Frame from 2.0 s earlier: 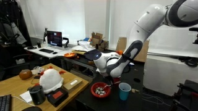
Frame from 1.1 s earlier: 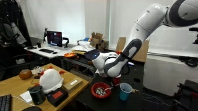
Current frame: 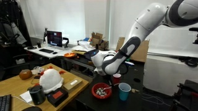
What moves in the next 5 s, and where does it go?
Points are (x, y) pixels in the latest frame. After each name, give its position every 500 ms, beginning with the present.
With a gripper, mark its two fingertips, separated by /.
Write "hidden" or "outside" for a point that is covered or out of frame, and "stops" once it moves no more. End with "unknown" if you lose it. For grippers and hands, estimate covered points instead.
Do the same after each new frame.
silver fork: (111, 87) (110, 87) (108, 87) (106, 86) (105, 85) (106, 85) (107, 86) (106, 89) (105, 90) (104, 89) (104, 87)
gripper: (112, 86)/(113, 87) (112, 87)/(112, 88) (111, 87)/(111, 88) (107, 86)/(107, 87) (107, 84)/(107, 85) (109, 82)/(110, 83) (108, 85)/(109, 86) (107, 89)/(107, 91) (106, 90)/(106, 91) (105, 88)/(105, 89) (105, 86)/(105, 87)

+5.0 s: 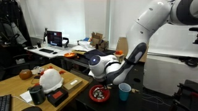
red bowl with small pieces: (99, 93) (99, 93) (99, 93) (100, 94) (100, 94) (100, 95) (101, 95) (101, 96) (102, 97) (103, 98) (104, 99)
silver fork: (104, 87) (104, 87) (105, 86) (106, 87) (106, 87) (107, 88) (108, 88) (106, 87) (106, 87) (108, 88) (111, 90)
gripper: (105, 86)/(105, 87) (105, 86)/(106, 87) (106, 85)/(107, 86) (108, 84)/(108, 85) (108, 85)/(109, 86) (108, 87)/(109, 87) (109, 87)/(110, 88) (107, 84)/(108, 85) (107, 83)/(108, 84) (109, 85)/(110, 86) (112, 88)/(113, 88)

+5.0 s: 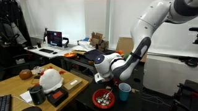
silver fork: (111, 90) (110, 91) (110, 91) (108, 88) (106, 85) (104, 84) (103, 88) (102, 87) (103, 87) stops
gripper: (112, 88)/(113, 88) (113, 90)/(114, 90) (111, 89)/(112, 90) (107, 81)/(108, 82) (109, 80)/(109, 81) (108, 85)/(107, 85) (106, 89)/(105, 90) (103, 87)/(103, 88) (106, 84)/(106, 87) (104, 82)/(102, 89) (105, 83)/(104, 91)

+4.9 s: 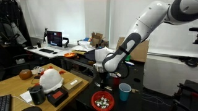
red bowl with small pieces: (103, 101) (103, 101) (103, 101) (103, 101) (103, 101) (103, 101) (103, 101) (104, 100) (104, 98) (105, 95) (105, 94)
gripper: (105, 83)/(103, 90) (109, 90)/(108, 97) (111, 96)/(111, 105) (109, 98)/(108, 107) (107, 99)/(106, 105) (106, 100)/(106, 102) (106, 96)/(106, 96) (106, 94)/(106, 94) (107, 92)/(107, 92) (107, 89)/(107, 90) (105, 87)/(105, 87)

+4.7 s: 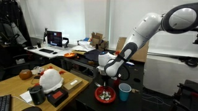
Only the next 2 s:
gripper: (106, 88)/(106, 88) (105, 86)/(105, 86) (104, 81)/(104, 81) (110, 69)/(110, 70) (114, 60)/(114, 60)

